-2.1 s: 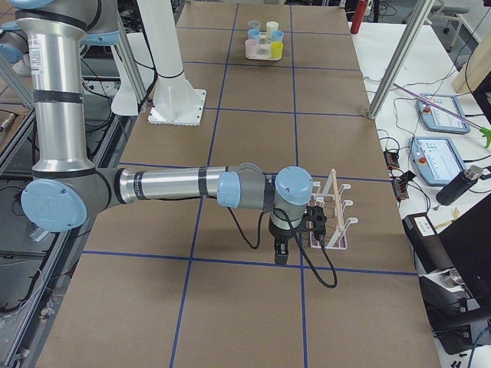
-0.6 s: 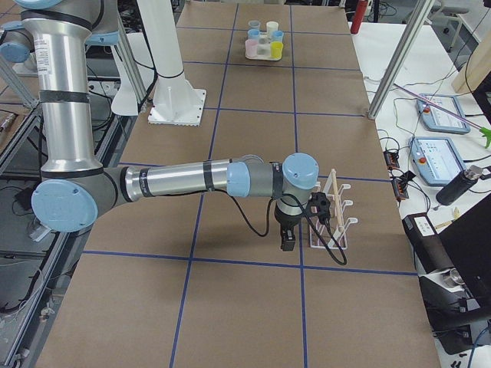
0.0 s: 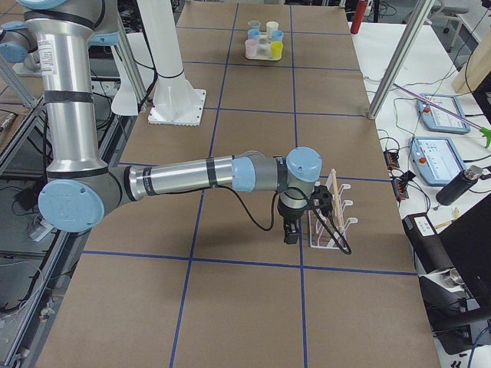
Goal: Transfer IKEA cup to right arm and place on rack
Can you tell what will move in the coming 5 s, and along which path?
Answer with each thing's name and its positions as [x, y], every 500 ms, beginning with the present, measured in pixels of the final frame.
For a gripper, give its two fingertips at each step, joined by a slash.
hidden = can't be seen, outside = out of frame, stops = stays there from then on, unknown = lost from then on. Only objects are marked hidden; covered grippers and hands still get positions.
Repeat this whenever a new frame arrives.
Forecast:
white cup: [272, 29] [272, 29] [272, 29] [272, 29] [272, 29] [272, 29] [275, 27] [282, 21] [294, 15] [306, 10] [315, 8]
robot's left gripper: outside/[287, 3] [282, 8]/[279, 13] [278, 16]/[275, 21] [277, 18]/[274, 23] [275, 22]/[273, 26] [274, 25]/[273, 27] [275, 25]/[275, 25] [287, 8]/[287, 9] outside outside [313, 6]/[313, 6]
robot's right gripper: [282, 215]/[287, 240] [281, 213]/[286, 238] [283, 210]/[288, 235] [284, 210]/[289, 235] [284, 210]/[289, 235] [285, 210]/[290, 235] [286, 209]/[291, 234] [288, 205]/[290, 230] [297, 190]/[301, 214] [322, 155]/[327, 178] [332, 122]/[335, 145]

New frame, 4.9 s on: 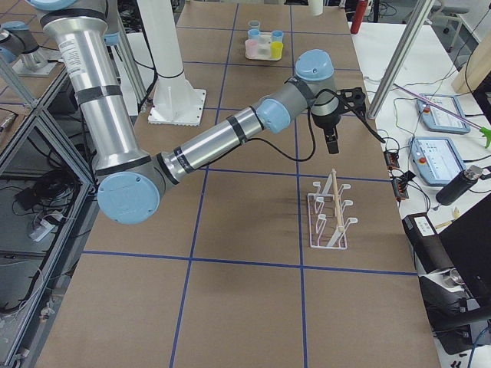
white cup: [315, 5] [315, 17] [315, 28] [315, 32] [316, 35] [316, 36] [315, 36] stops
robot's left gripper: [314, 2]/[314, 2] [311, 20]/[311, 20] [311, 29]/[311, 28] [309, 37]/[309, 36] [311, 37]/[311, 37] [310, 41]/[311, 40] [308, 42]/[308, 41] stops
robot's right gripper: [332, 127]/[335, 150] [329, 98]/[329, 121] [326, 71]/[323, 93] [318, 48]/[313, 72] [312, 44]/[307, 67] [317, 39]/[309, 62] [316, 37]/[308, 59] [316, 33]/[308, 55] stops

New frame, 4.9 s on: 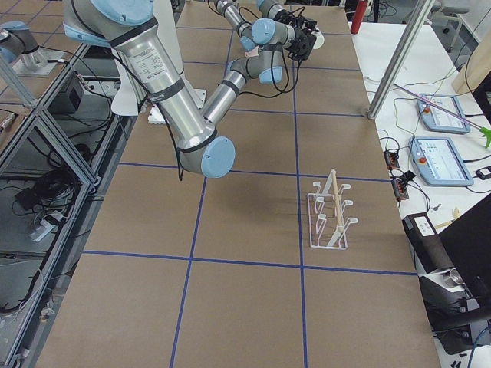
white cup: [313, 38] [312, 39] [311, 40] [312, 41] [314, 42] [316, 42] [324, 52] [337, 74] [351, 101] [366, 134] [381, 171]
robot's left gripper: [306, 41]/[306, 41] [304, 43]/[305, 42] [304, 43]/[304, 43] [303, 44]/[304, 43] [302, 45]/[304, 42] [295, 51]/[308, 33] [295, 51]/[308, 33] [297, 53]/[307, 35] [298, 55]/[304, 40] stops
robot's right gripper: [317, 32]/[307, 54] [317, 32]/[307, 54] [317, 33]/[307, 54] [317, 32]/[307, 54] [317, 36]/[309, 52] [320, 35]/[313, 51] [331, 43]/[323, 59] [344, 66]/[338, 84] [356, 93]/[354, 110] [377, 132]/[377, 148] [393, 162]/[395, 177]

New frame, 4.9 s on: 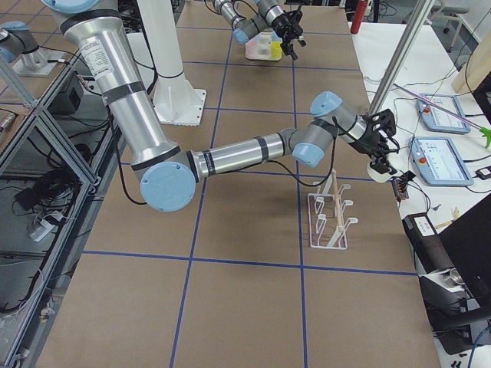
white cup: [381, 169] [378, 183] [374, 197] [370, 208] [366, 212] [362, 216] [359, 218] [359, 219] [358, 220] [355, 222] [351, 224]
robot's right gripper: [392, 156]/[393, 171] [389, 182]/[393, 197] [380, 195]/[385, 210] [376, 197]/[381, 213] [370, 201]/[375, 216] [365, 204]/[370, 219] [364, 206]/[369, 221] [363, 207]/[368, 222] [363, 209]/[368, 224] stops

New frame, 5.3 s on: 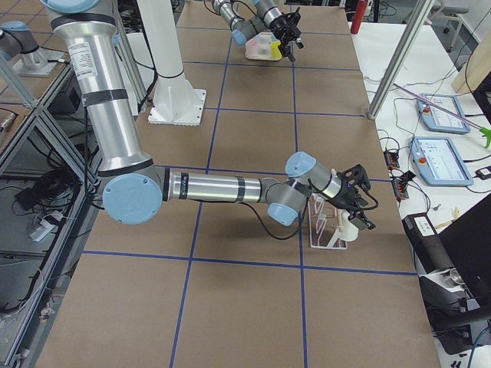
robot's left gripper: [294, 60]/[302, 48] [295, 56]/[301, 44] [302, 36]/[305, 31] [304, 21]/[302, 23] [295, 20]/[292, 24] [290, 22]/[286, 28] [284, 21]/[278, 27] [283, 22]/[278, 28] [283, 25]/[277, 31] [281, 28]/[275, 34] [280, 32]/[277, 35]
robot's right gripper: [366, 206]/[372, 227] [369, 189]/[374, 213] [362, 158]/[364, 184] [351, 113]/[347, 138] [339, 89]/[334, 114] [330, 77]/[324, 102] [325, 74]/[320, 98] stops

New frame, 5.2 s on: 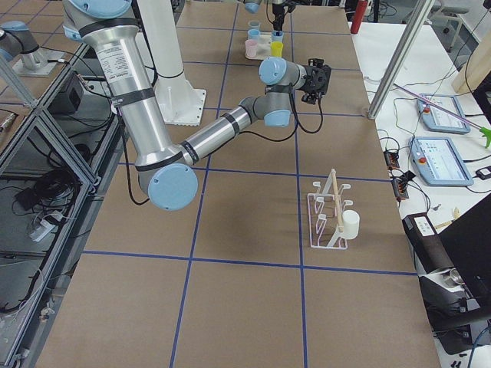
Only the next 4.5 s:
light blue cup: [277, 38] [277, 37] [278, 36] [295, 23] [313, 10] [316, 17] [317, 29] [315, 30] [314, 32] [312, 34]
robot's left gripper: [280, 33]/[278, 36] [280, 34]/[279, 35] [279, 30]/[279, 30] [291, 14]/[291, 14] [312, 4]/[312, 4] [318, 10]/[318, 10] [311, 30]/[312, 29] [305, 35]/[305, 34] [307, 38]/[307, 38] [306, 41]/[307, 40]
robot's right gripper: [325, 72]/[321, 96] [325, 72]/[321, 96] [325, 72]/[321, 96] [326, 71]/[321, 95] [326, 72]/[321, 96] [326, 71]/[321, 95] [327, 62]/[320, 87] [316, 48]/[309, 72] [303, 33]/[296, 56] [300, 29]/[293, 51]

